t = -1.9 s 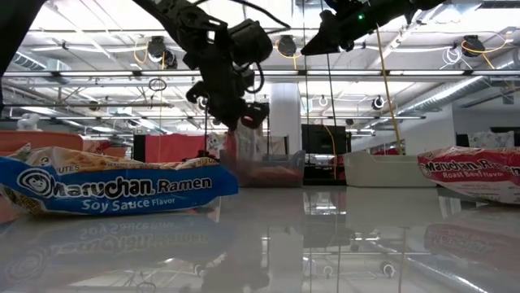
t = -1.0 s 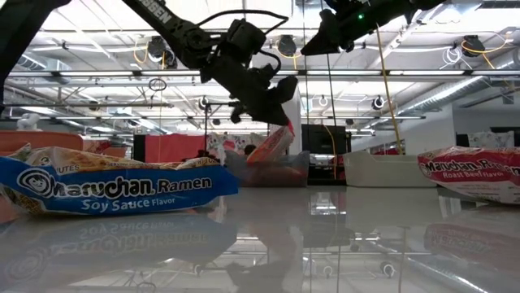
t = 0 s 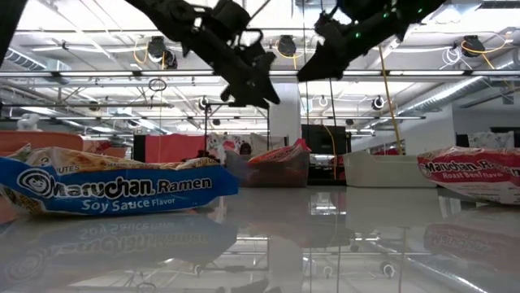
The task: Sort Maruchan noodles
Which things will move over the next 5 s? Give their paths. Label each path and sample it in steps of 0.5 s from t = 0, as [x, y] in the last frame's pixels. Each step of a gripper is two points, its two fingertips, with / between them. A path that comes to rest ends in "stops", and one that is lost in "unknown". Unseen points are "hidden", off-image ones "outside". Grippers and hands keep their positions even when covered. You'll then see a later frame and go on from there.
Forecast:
robot's left gripper: [268, 107]/[278, 103] [233, 117]/[240, 111] [227, 118]/[231, 113] [232, 111]/[236, 105] [234, 109]/[238, 101] [236, 102]/[239, 90] [229, 99]/[229, 85] [210, 83]/[205, 63] [110, 64]/[84, 29] [5, 132]/outside [9, 180]/outside
robot's right gripper: [297, 76]/[299, 78] [290, 138]/[290, 138] [293, 152]/[293, 152] [287, 132]/[287, 132] [295, 156]/[295, 156] [285, 143]/[285, 143] [303, 72]/[303, 72] [320, 35]/[320, 35] outside outside outside

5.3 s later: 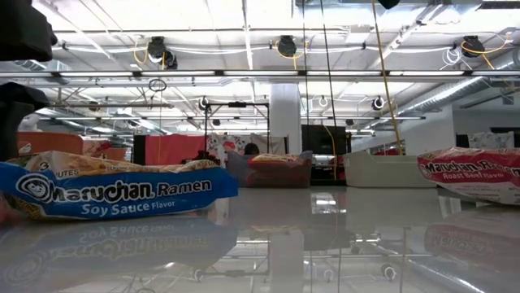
blue soy sauce ramen packet: [112, 186] [123, 184] [145, 155] [177, 125] [185, 120] [191, 120] [200, 118] [226, 113] [279, 103] [323, 89] [351, 110]
robot's left gripper: [28, 202]/outside [55, 199]/[45, 204] [115, 137]/[114, 138] [184, 74]/[184, 74] [186, 75]/[186, 75] [190, 75]/[190, 75] [194, 75]/[194, 75] [191, 58]/[186, 70] [180, 47]/[179, 56] [202, 82]/[199, 88] [208, 114]/[205, 119]
robot's right gripper: outside outside outside [281, 41]/[282, 47] [246, 93]/[254, 113] [229, 114]/[238, 132] [230, 126]/[233, 136] [257, 119]/[256, 125] [303, 97]/[302, 100] [342, 84]/[342, 84] [358, 94]/[358, 93]

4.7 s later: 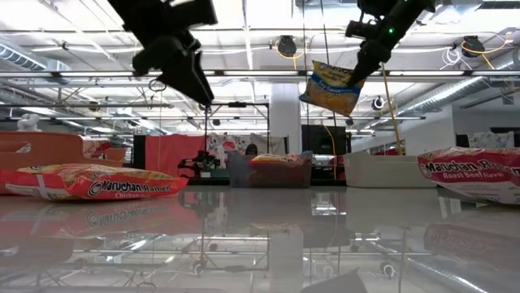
blue soy sauce ramen packet: [333, 88] [363, 125] [377, 139] [387, 149] [389, 152] [388, 160] [388, 162] [388, 165] stops
robot's left gripper: [212, 99]/[209, 105] [209, 116]/[205, 121] [212, 115]/[208, 119] [209, 120]/[203, 124] [208, 121]/[202, 126] [208, 121]/[202, 126] [208, 121]/[202, 126] [208, 121]/[202, 125] [209, 121]/[203, 125] [208, 120]/[201, 125] [199, 120]/[190, 123]
robot's right gripper: [349, 82]/[349, 82] [373, 113]/[373, 112] [393, 130]/[393, 129] [403, 138]/[402, 138] [400, 139]/[398, 135] [389, 133]/[390, 127] [377, 136]/[378, 136] [393, 156]/[393, 156] [392, 152]/[393, 151] [387, 139]/[387, 139] [360, 124]/[360, 125]

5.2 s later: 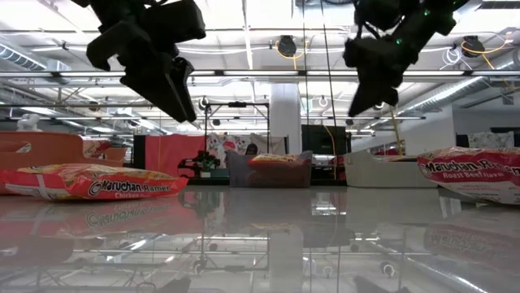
orange chicken ramen packet: [89, 182] [89, 182] [89, 182] [90, 182] [91, 182] [92, 182] [174, 159] [223, 126] [236, 110] [242, 113] [250, 122]
robot's left gripper: [193, 120]/[184, 121] [158, 134]/[146, 133] [111, 140]/[96, 138] [99, 137]/[80, 134] [103, 136]/[84, 134] [105, 136]/[84, 134] [107, 136]/[87, 134] [128, 130]/[112, 128] [144, 126]/[128, 127] [156, 127]/[142, 131] [177, 124]/[166, 128]
robot's right gripper: [351, 114]/[352, 114] [294, 79]/[295, 80] [230, 131]/[230, 133] [186, 172]/[189, 171] [178, 193]/[179, 191] [176, 193]/[176, 193] [208, 140]/[208, 140] [241, 89]/[241, 89] [248, 79]/[248, 79] [251, 79]/[251, 79] [254, 92]/[254, 92]

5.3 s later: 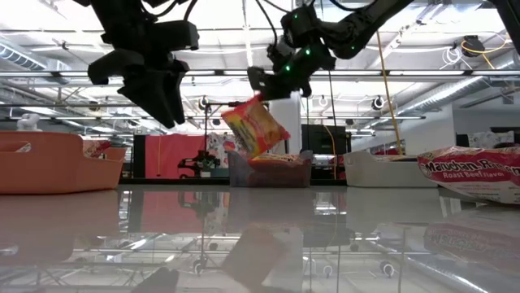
orange chicken ramen packet: [255, 127] [265, 130] [274, 133] [284, 136] [282, 139] [280, 142] [279, 146] [278, 148] [278, 151] stops
robot's left gripper: [182, 123]/[172, 128] [195, 122]/[189, 126] [207, 114]/[204, 118] [209, 113]/[206, 117] [209, 113]/[206, 117] [213, 111]/[210, 114] [219, 106]/[217, 108] stops
robot's right gripper: [261, 99]/[261, 99] [276, 116]/[276, 116] [300, 111]/[300, 111] [312, 121]/[312, 121] [316, 130]/[316, 130] [309, 136]/[309, 136] [297, 138]/[297, 138] [299, 140]/[302, 140] [306, 121]/[312, 121] [296, 147]/[297, 147] [279, 119]/[279, 119]

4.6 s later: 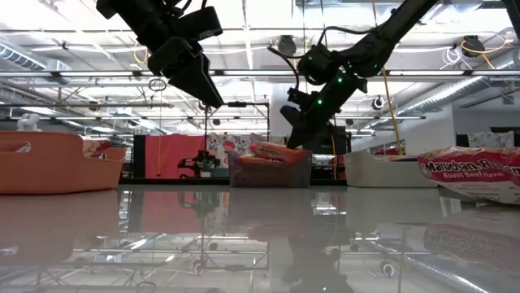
robot's left gripper: [221, 105]/[219, 107] [221, 105]/[219, 106] [222, 100]/[219, 100] [228, 92]/[226, 91] [216, 97]/[212, 95] [211, 94]/[205, 91] [210, 91]/[203, 87] [212, 89]/[206, 85] [206, 86]/[201, 77] [195, 76]/[186, 63] [196, 75]/[186, 62]
robot's right gripper: [290, 147]/[290, 147] [282, 110]/[282, 110] [299, 113]/[299, 113] [275, 164]/[275, 164] [284, 166]/[284, 166] [289, 151]/[289, 151] [305, 110]/[305, 110] [329, 92]/[329, 92] [393, 124]/[395, 127] [418, 163]/[422, 165] [376, 137]/[377, 145]

